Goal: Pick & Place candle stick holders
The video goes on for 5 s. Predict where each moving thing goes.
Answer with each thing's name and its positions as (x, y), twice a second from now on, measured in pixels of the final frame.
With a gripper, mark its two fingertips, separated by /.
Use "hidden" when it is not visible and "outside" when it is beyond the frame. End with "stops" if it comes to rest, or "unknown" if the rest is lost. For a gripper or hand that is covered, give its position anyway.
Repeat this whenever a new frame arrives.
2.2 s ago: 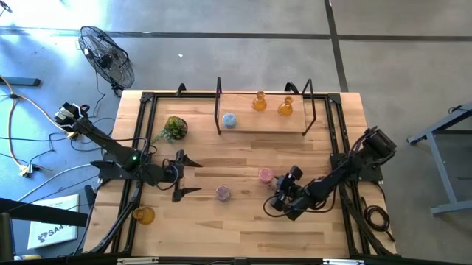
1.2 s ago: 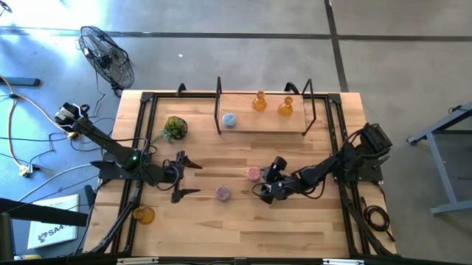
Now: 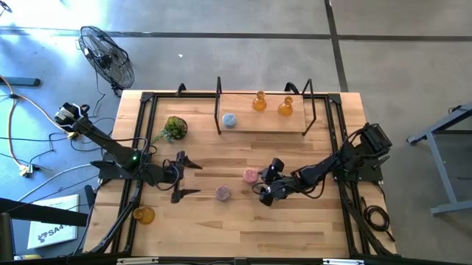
robot's right gripper: (253, 185)/(258, 174) (253, 186)/(258, 174) (254, 184)/(258, 172) (251, 185)/(256, 173) (250, 187)/(256, 170) (249, 188)/(255, 171) (247, 184)/(253, 167) stops

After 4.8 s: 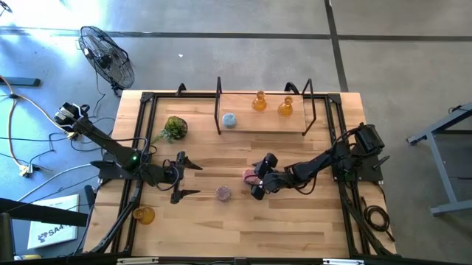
pink glass candle holder: (249, 177) (249, 177) (250, 176) (250, 175) (249, 174) (258, 160) (267, 146) (275, 130) (284, 117) stops
robot's right gripper: (245, 181)/(252, 165) (246, 181)/(253, 165) (245, 180)/(253, 165) (247, 180)/(253, 168) (246, 180)/(251, 169) (246, 179)/(250, 166) (261, 155)/(268, 142) (269, 135)/(276, 124) (279, 120)/(289, 112) stops

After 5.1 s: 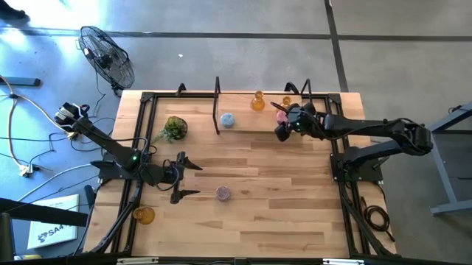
pink glass candle holder: (283, 116) (279, 117) (276, 120) (274, 122) (274, 124) (274, 124) (273, 124) (273, 125) (277, 125) stops
robot's right gripper: (278, 121)/(288, 113) (274, 121)/(283, 113) (268, 127)/(278, 119) (268, 125)/(279, 118) (268, 125)/(279, 119) (269, 124)/(280, 120) (268, 124)/(280, 120) (266, 124)/(277, 121) (271, 123)/(283, 120) stops

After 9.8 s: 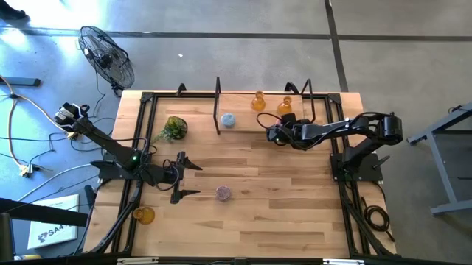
robot's left gripper: (203, 170)/(201, 192) (203, 170)/(201, 191) (203, 170)/(201, 192) (203, 170)/(201, 192) (202, 173)/(199, 194) (178, 180)/(175, 201) (155, 193)/(163, 212) (139, 205)/(154, 219) (135, 204)/(148, 219) (136, 207)/(148, 224) (134, 206)/(145, 223)
robot's right gripper: (276, 124)/(291, 121) (276, 120)/(292, 116) (262, 123)/(277, 112) (254, 161)/(258, 141) (259, 183)/(260, 161) stops

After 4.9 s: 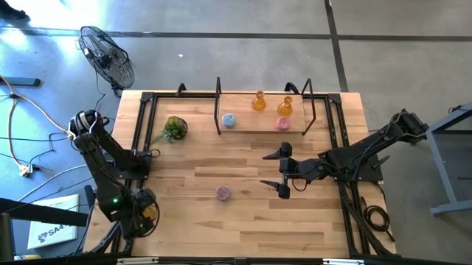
amber glass candlestick holder: (145, 215) (145, 215) (145, 215) (145, 215) (153, 213) (174, 203) (196, 192) (218, 171) (231, 133) (233, 102) (232, 98)
robot's left gripper: (136, 207)/(147, 223) (136, 203)/(146, 220) (140, 207)/(149, 223) (140, 211)/(144, 218) (154, 211)/(157, 218) (175, 200)/(176, 208) (196, 190)/(195, 198) (218, 171)/(214, 178) (232, 119)/(230, 127) (231, 92)/(230, 99) (230, 91)/(230, 98)
robot's right gripper: (260, 181)/(262, 159) (260, 181)/(262, 159) (260, 181)/(262, 159) (260, 182)/(261, 161) (261, 184)/(262, 163) (261, 186)/(262, 165) (264, 190)/(265, 168) (265, 193)/(266, 170) (265, 190)/(267, 168) (266, 187)/(269, 165) (264, 181)/(269, 159)

